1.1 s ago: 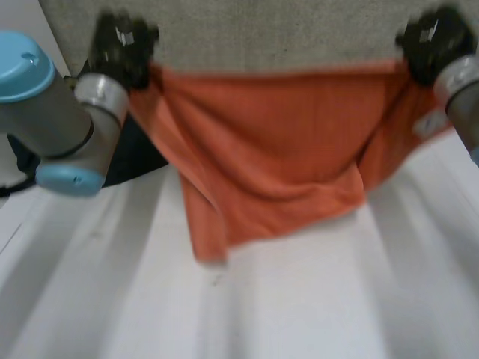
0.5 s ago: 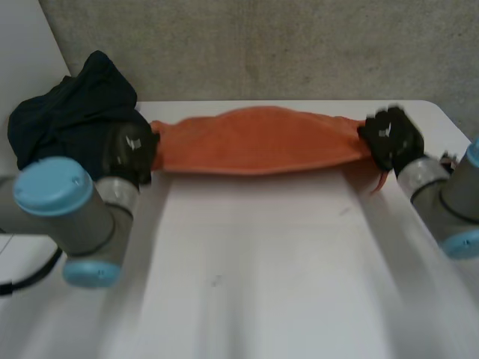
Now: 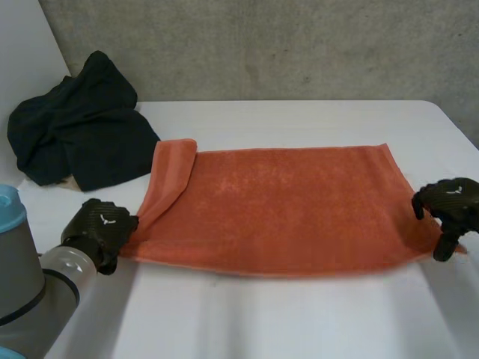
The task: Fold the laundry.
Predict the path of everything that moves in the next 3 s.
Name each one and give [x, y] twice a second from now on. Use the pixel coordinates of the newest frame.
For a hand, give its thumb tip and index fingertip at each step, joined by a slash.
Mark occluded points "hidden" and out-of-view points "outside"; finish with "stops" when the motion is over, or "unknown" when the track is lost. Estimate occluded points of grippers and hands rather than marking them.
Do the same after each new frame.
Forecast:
orange towel: [281, 209] [281, 209] [293, 263] [291, 241] stops
left black-gloved robot hand: [131, 236]/[137, 221] [135, 230]/[141, 214] [125, 291]/[134, 274] [153, 215]/[162, 199] [152, 214]/[161, 197] [151, 215]/[160, 199] [150, 218]/[159, 203]
right black-gloved robot hand: [440, 257]/[419, 216] [438, 244]/[425, 222] [475, 279]/[457, 257] [436, 242]/[403, 188] [434, 295]/[397, 247] [432, 314]/[406, 283] [436, 313]/[416, 292]

